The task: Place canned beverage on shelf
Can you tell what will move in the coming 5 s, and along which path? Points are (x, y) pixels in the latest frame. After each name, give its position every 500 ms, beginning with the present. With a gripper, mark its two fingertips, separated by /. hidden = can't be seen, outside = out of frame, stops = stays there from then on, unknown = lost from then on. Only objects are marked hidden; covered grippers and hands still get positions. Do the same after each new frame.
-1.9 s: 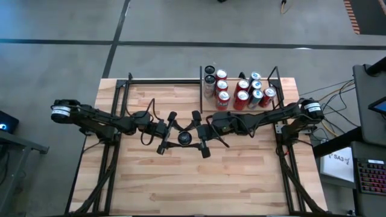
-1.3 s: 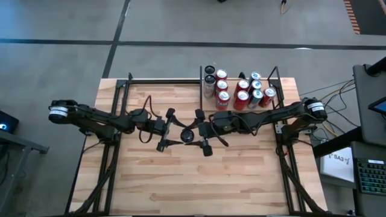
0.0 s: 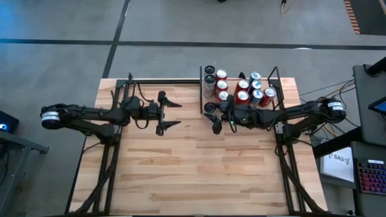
silver can with black lid: (209, 113) (212, 107) (213, 105) (212, 104) stops
robot's left gripper: (182, 107)/(182, 121) (181, 98)/(181, 112) (180, 93)/(182, 107) (180, 93)/(182, 107) stops
robot's right gripper: (204, 112)/(209, 104) (206, 104)/(212, 97) (207, 102)/(214, 96) (206, 102)/(213, 96) (206, 100)/(213, 95) stops

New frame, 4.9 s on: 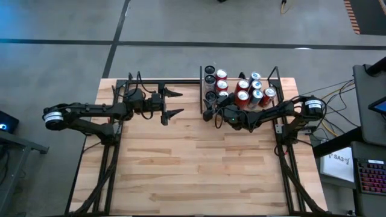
robot's left gripper: (183, 95)/(184, 108) (183, 95)/(184, 108) (183, 95)/(184, 108) (183, 95)/(184, 108) (183, 95)/(184, 108) (183, 95)/(184, 108) (183, 95)/(184, 108) (183, 95)/(184, 108) (183, 95)/(184, 108) (184, 94)/(185, 105) (191, 97)/(191, 98)
robot's right gripper: (205, 98)/(212, 93) (205, 98)/(213, 92) (205, 97)/(213, 92) (204, 97)/(213, 92) (204, 97)/(213, 92) (205, 96)/(214, 91) (203, 94)/(213, 88) (202, 90)/(213, 83) (205, 88)/(214, 81) (205, 92)/(211, 86) (211, 98)/(211, 97)

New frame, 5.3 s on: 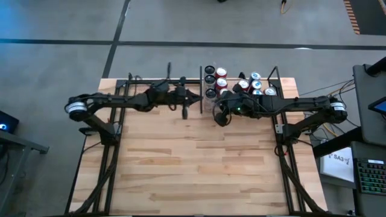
robot's left gripper: (202, 98)/(202, 98) (207, 94)/(207, 94) (206, 91)/(206, 91) (207, 92)/(207, 92) (207, 93)/(207, 93) (208, 94)/(208, 94) (208, 95)/(208, 95) (208, 92)/(208, 92) (208, 93)/(208, 93) (208, 93)/(208, 93) (207, 89)/(207, 89)

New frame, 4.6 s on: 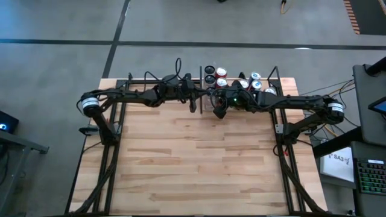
robot's left gripper: (208, 92)/(208, 92) (207, 90)/(207, 90) (207, 90)/(207, 90) (207, 90)/(207, 90) (208, 91)/(208, 91) (208, 92)/(208, 92) (208, 92)/(208, 92) (208, 89)/(208, 89) (197, 92)/(197, 92) (176, 95)/(176, 95) (165, 94)/(165, 94)
robot's right gripper: (216, 96)/(216, 96) (218, 96)/(218, 96) (218, 97)/(218, 97) (217, 96)/(217, 96) (217, 96)/(217, 96) (216, 96)/(216, 96) (216, 94)/(216, 94) (217, 93)/(217, 93) (217, 98)/(217, 98) (223, 94)/(223, 94) (229, 88)/(229, 88)

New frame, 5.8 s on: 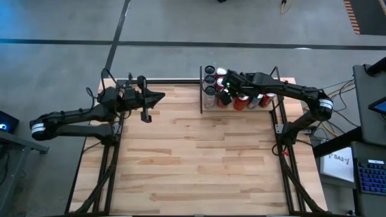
robot's left gripper: (165, 94)/(165, 94) (165, 94)/(165, 94) (165, 94)/(165, 94) (174, 94)/(174, 94) (177, 95)/(177, 95) stops
robot's right gripper: (232, 90)/(232, 90) (232, 91)/(232, 91) (232, 92)/(232, 92) (231, 92)/(231, 92) (230, 93)/(230, 93) (228, 93)/(228, 93) (228, 90)/(228, 90) (239, 97)/(239, 97) (235, 97)/(235, 97) (236, 98)/(236, 98) (238, 99)/(238, 99)

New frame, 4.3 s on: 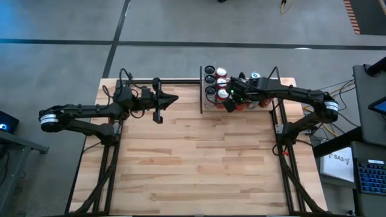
robot's left gripper: (179, 97)/(179, 97) (179, 97)/(179, 97) (179, 97)/(179, 97) (179, 97)/(179, 97) (179, 97)/(179, 97) (178, 99)/(178, 99) (176, 103)/(176, 103) (163, 111)/(163, 111) (151, 120)/(151, 120) (148, 122)/(148, 122) (144, 125)/(144, 125)
robot's right gripper: (236, 97)/(236, 97) (237, 99)/(237, 99) (238, 99)/(238, 99) (239, 100)/(239, 100) (238, 96)/(238, 96) (227, 103)/(227, 103) (225, 117)/(225, 117) (227, 121)/(227, 121) (233, 125)/(233, 125) (242, 123)/(242, 123) (253, 122)/(253, 122)

